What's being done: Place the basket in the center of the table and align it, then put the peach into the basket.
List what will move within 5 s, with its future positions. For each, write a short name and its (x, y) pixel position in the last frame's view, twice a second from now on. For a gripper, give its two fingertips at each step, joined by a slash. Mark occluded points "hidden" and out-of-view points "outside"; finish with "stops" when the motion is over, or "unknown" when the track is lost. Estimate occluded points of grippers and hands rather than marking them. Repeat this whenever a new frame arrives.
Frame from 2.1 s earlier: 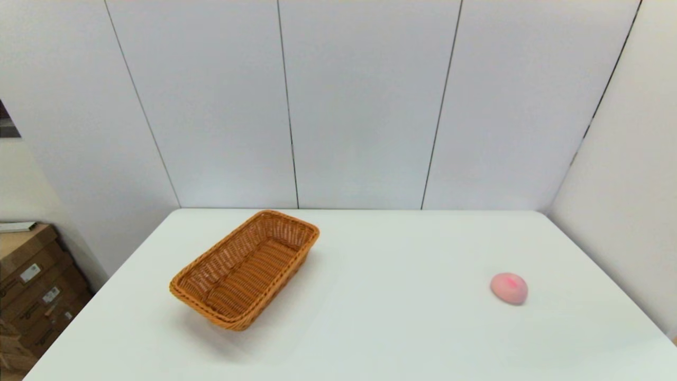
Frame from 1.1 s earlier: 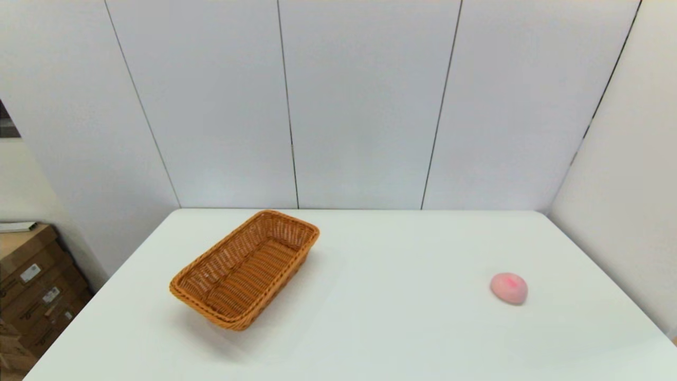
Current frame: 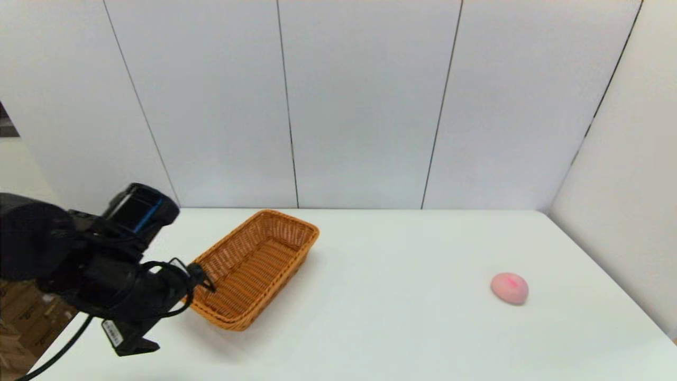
brown wicker basket: (246, 270) (246, 270) (246, 270) (246, 270) (253, 267) (263, 254) (298, 231) (355, 266) (375, 285) (385, 295) (387, 307)
left gripper: (215, 291)/(159, 347) (234, 297)/(184, 346) (238, 296)/(195, 342) (229, 304)/(203, 332) (222, 307)/(214, 318) (226, 285)/(216, 294) (247, 262)/(238, 270) (290, 281)/(281, 287) (309, 291)/(301, 296) (320, 297)/(311, 302) (323, 307)/(314, 310)

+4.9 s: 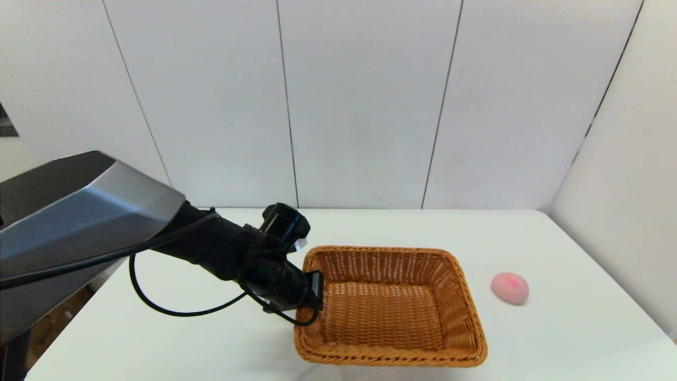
left gripper: (323, 307)/(314, 310) (324, 309)/(316, 312) (326, 309)/(316, 312) (330, 294)/(308, 299) (297, 273)/(265, 283) (163, 264)/(143, 281) (29, 255)/(21, 280) outside outside outside outside

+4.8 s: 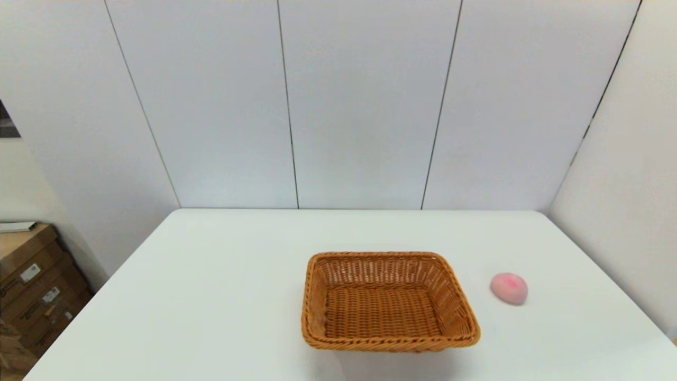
pink peach: (509, 288) (509, 288) (509, 288) (509, 288) (509, 288) (509, 288) (509, 288) (509, 288) (509, 287) (513, 282) (513, 270)
right gripper: outside outside outside outside outside (509, 289)/(542, 283) (496, 289)/(529, 283) (494, 287)/(523, 282) (499, 286)/(519, 282) (510, 282)/(520, 278) (511, 268)/(524, 265)

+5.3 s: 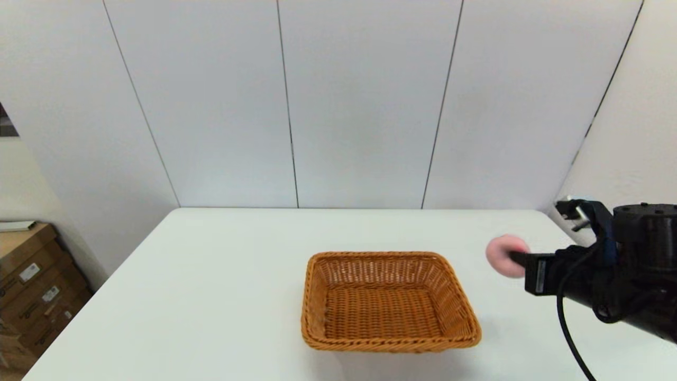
pink peach: (509, 256) (467, 283) (427, 295) (405, 288) (400, 298) (403, 312) (407, 321) stops
right gripper: (509, 254)/(526, 251) (467, 282)/(487, 277) (427, 293)/(447, 288) (405, 285)/(422, 281) (393, 289)/(423, 281) (390, 279)/(430, 267) (430, 247)/(479, 233) (563, 253)/(598, 244) (667, 294)/(676, 290) outside outside

